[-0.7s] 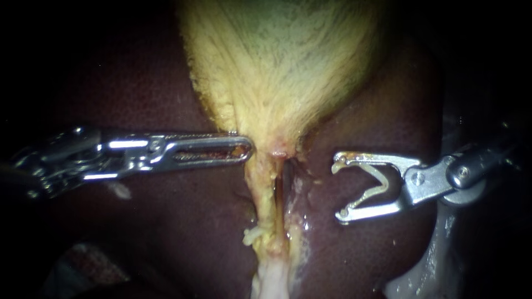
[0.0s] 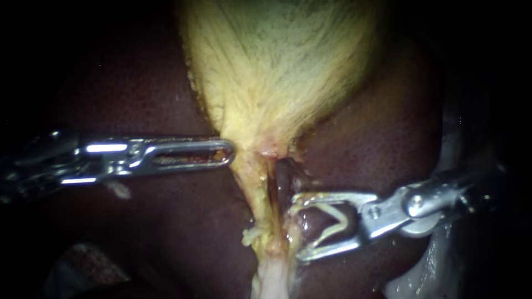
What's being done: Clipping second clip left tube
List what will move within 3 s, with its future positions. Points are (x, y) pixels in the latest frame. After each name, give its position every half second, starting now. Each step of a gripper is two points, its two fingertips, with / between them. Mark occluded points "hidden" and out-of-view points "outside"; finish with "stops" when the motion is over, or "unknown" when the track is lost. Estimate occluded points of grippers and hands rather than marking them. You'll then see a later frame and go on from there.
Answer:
white surgical clip: (321, 225) (294, 218) (274, 215) (264, 217) (254, 224) stops
left gripper: (234, 149)/(234, 155) (222, 150)/(221, 156) (214, 151)/(214, 157) stops
right gripper: (294, 199)/(298, 258) (269, 193)/(272, 247) (251, 192)/(252, 242) (244, 197)/(241, 246) (232, 206)/(232, 252) (226, 216)/(229, 248) (227, 222)/(228, 236)

